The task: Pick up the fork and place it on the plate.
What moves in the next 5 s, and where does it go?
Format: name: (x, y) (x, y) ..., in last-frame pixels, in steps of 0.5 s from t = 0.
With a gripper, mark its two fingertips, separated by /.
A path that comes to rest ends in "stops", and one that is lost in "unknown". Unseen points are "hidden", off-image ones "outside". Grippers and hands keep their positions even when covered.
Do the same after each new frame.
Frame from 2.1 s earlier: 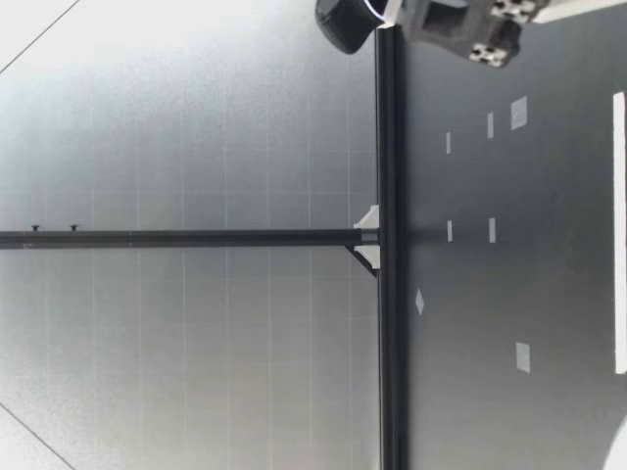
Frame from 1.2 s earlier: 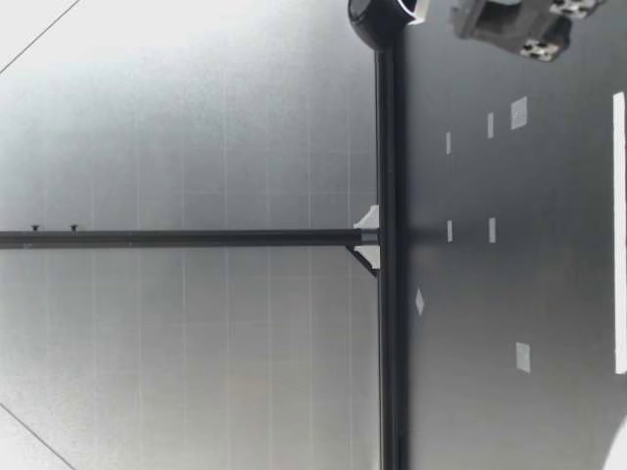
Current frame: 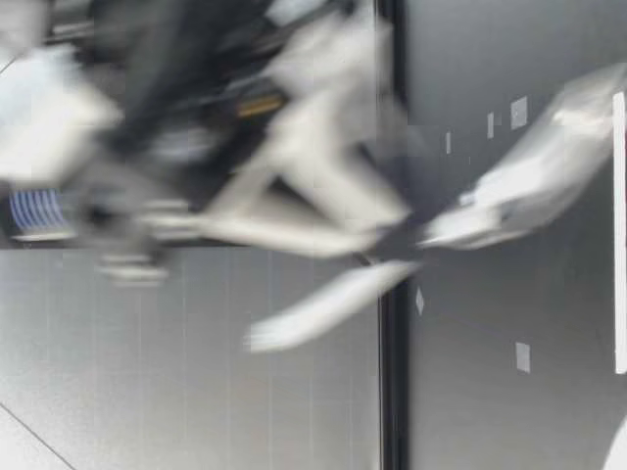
silver fork: (449, 225) (272, 246) (95, 266) (27, 284) (55, 282) (71, 279) (86, 335) (100, 350) (110, 352) (173, 391) (236, 429)
left gripper: (419, 255)/(415, 245) (247, 270)/(244, 260) (75, 285)/(73, 275) outside (48, 288)/(57, 282) (66, 266)/(90, 267) (79, 317)/(104, 315) (95, 333)/(119, 331) (109, 335)/(133, 335) (79, 331)/(96, 330) (49, 327)/(59, 326)
right gripper: outside outside outside outside outside (1, 422)/(118, 423) (4, 404)/(132, 408) (9, 392)/(136, 393) (27, 399)/(96, 398) outside outside

